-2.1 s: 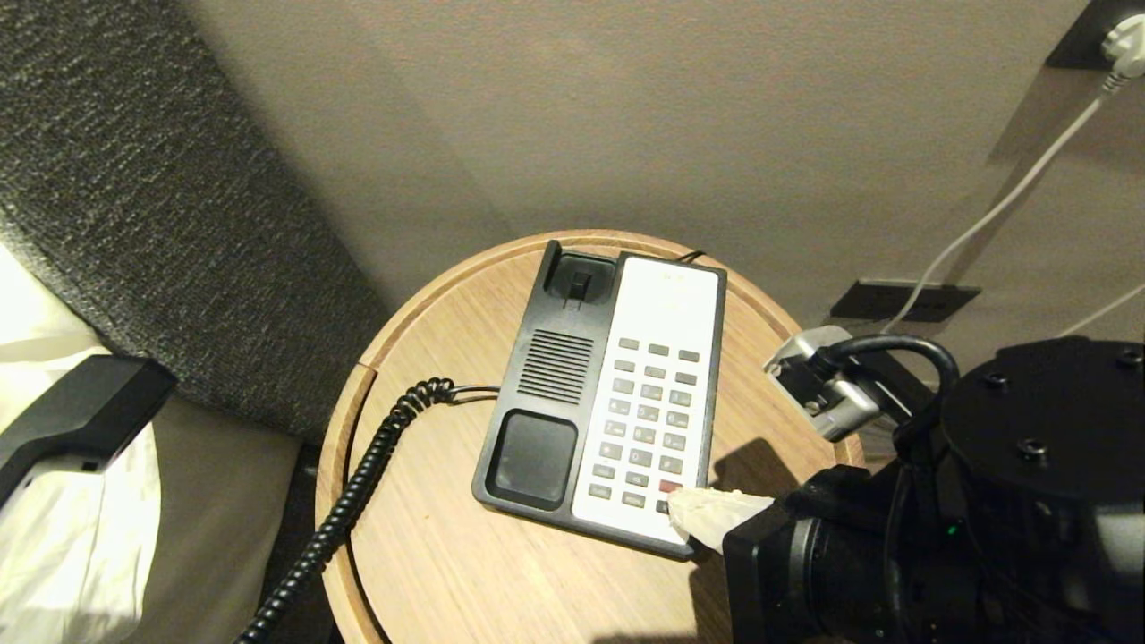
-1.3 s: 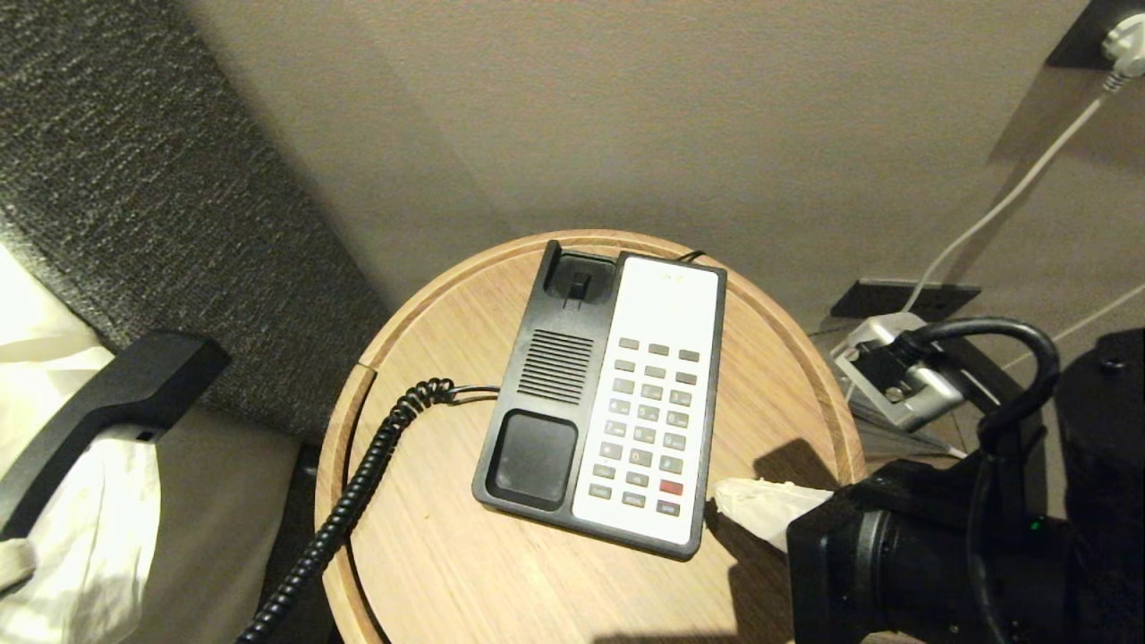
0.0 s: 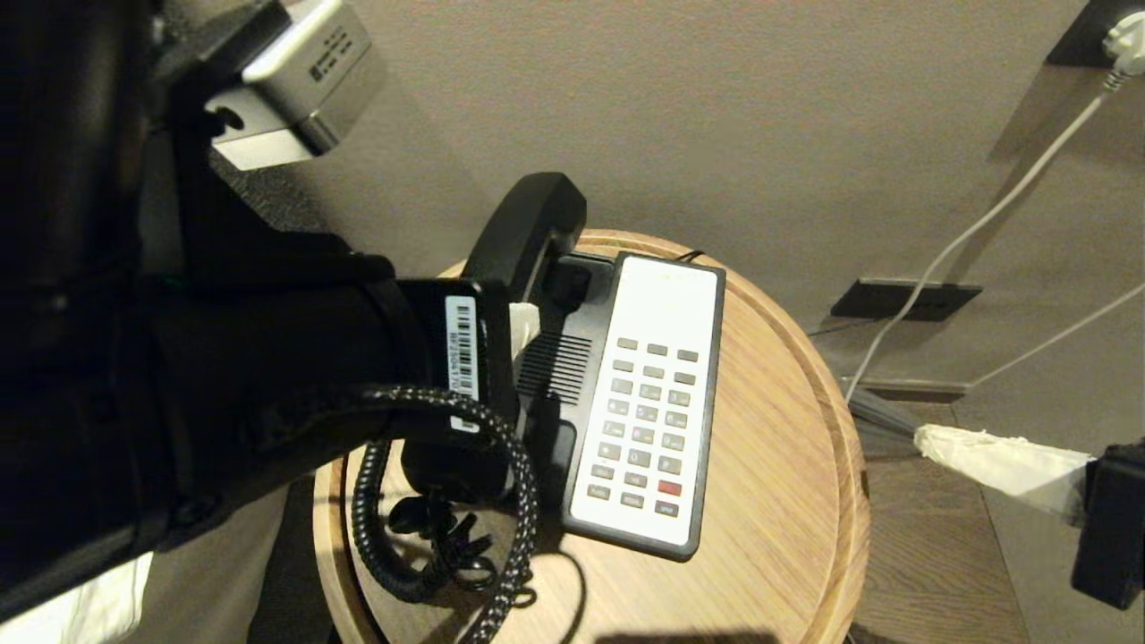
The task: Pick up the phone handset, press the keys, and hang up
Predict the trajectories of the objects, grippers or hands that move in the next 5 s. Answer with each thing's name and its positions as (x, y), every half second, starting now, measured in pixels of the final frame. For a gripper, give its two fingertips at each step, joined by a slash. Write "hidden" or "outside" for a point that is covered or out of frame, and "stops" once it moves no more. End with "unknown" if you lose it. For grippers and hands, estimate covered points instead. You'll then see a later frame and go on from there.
black phone handset: (496, 336) (496, 351) (511, 363) (521, 370) (529, 376) (538, 382) (550, 375) stops
robot's left gripper: (470, 309)/(535, 311) (469, 327)/(534, 336) (493, 337)/(557, 347) (511, 351)/(573, 362) (525, 362)/(586, 375) (517, 381)/(574, 395) (528, 363)/(584, 376) (539, 374)/(594, 388) (524, 381)/(587, 397) (503, 348)/(621, 372) (461, 338)/(547, 350)
robot's right gripper: (919, 440)/(921, 439) (936, 445)/(938, 445) (948, 446)/(950, 446) (989, 457)/(992, 456) (1019, 464)/(1021, 464) (1037, 464)/(1039, 464) (1048, 465)/(1050, 465) (1053, 462)/(1055, 462) (1056, 460)/(1058, 460) (1058, 469)/(1060, 469) (1064, 486)/(1066, 486)

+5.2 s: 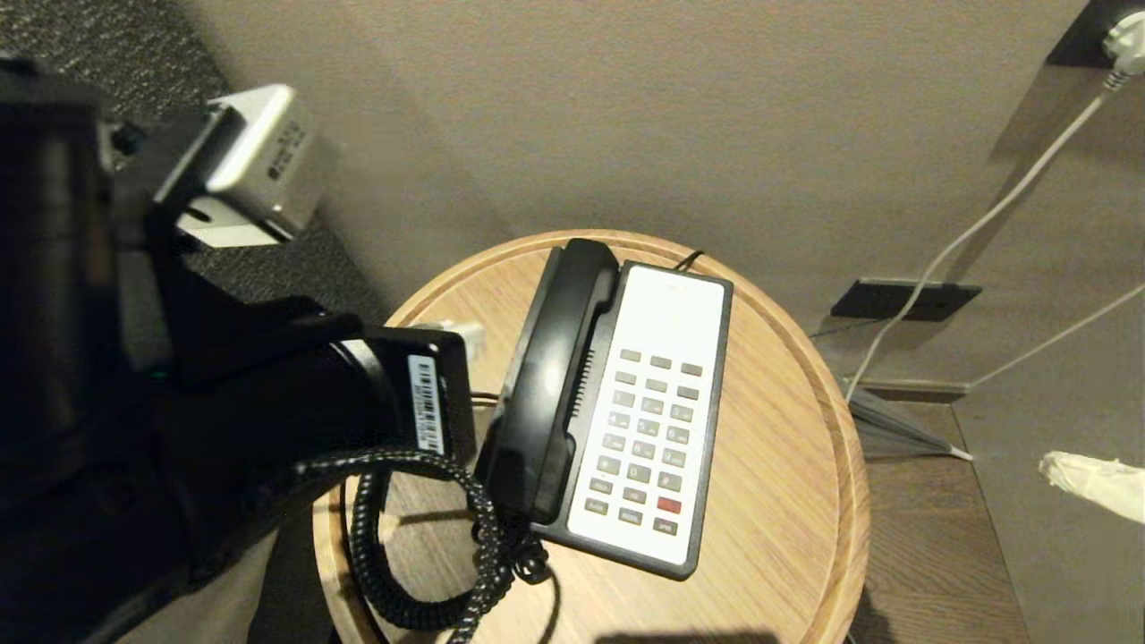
robot's left gripper: (455, 328)/(482, 330) (330, 293)/(335, 293) (224, 285)/(229, 284) (184, 306)/(188, 305) (169, 316)/(173, 315) (162, 316)/(166, 315) (149, 315)/(153, 314) (139, 306)/(143, 305) (133, 306)/(136, 305) (141, 324)/(145, 323) (73, 368)/(78, 366)
robot's right gripper: (1041, 464)/(1042, 464) (852, 379)/(854, 379) (683, 480)/(686, 479) (662, 516)/(666, 515) (672, 537)/(675, 536) (668, 536)/(671, 535) (665, 536)/(668, 535) (664, 534)/(667, 533) (668, 527)/(671, 526) (678, 494)/(681, 493) (722, 467)/(725, 466)

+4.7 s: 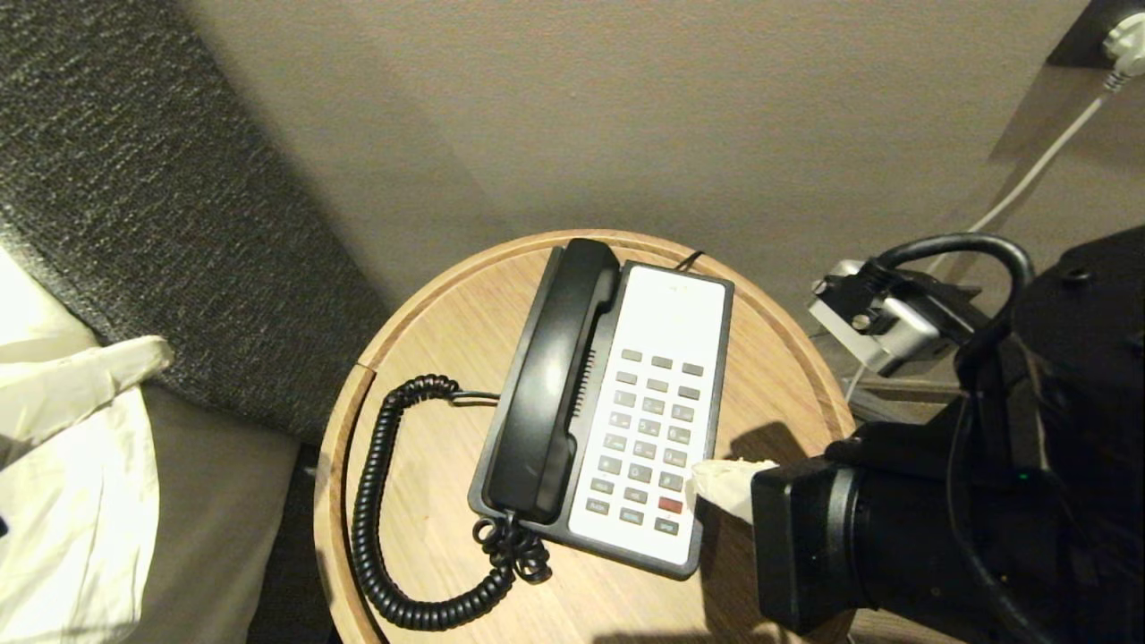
robot's left gripper: (140, 344)/(144, 342) outside outside outside outside stops
robot's right gripper: (698, 480)/(701, 479) (751, 465)/(754, 465) (801, 464)/(803, 463) (811, 453)/(813, 453) (826, 468)/(828, 467) (861, 460)/(863, 459) (1084, 414)/(1087, 415) outside outside outside outside

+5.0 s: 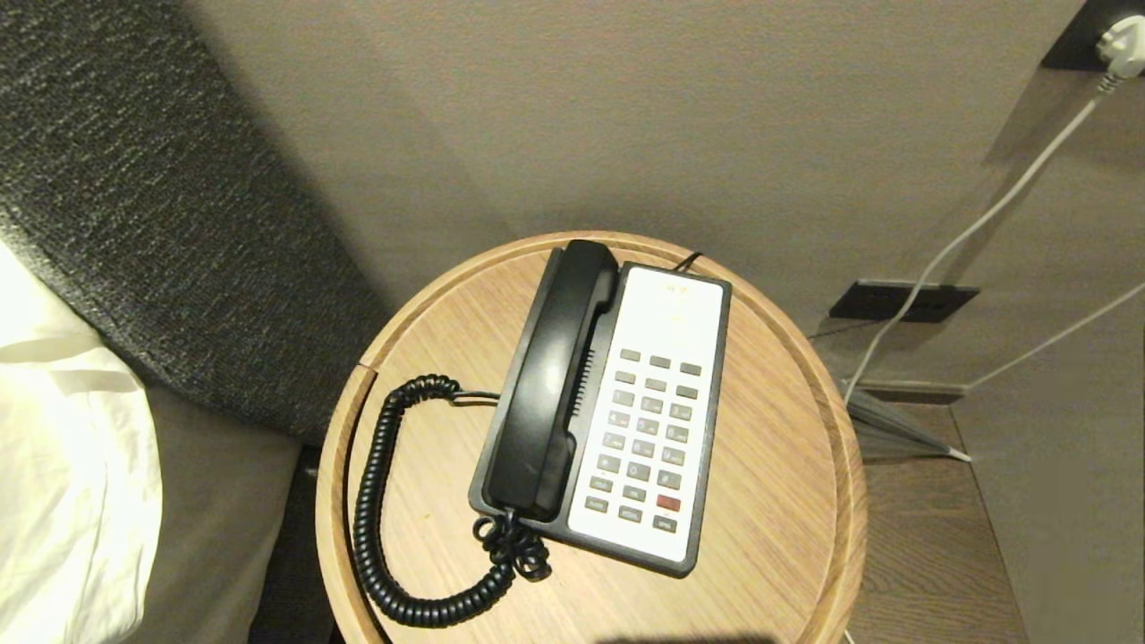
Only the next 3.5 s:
black phone handset: (551, 381) (551, 381) (551, 381) (554, 378) (556, 382) (558, 388) (559, 395) (561, 403)

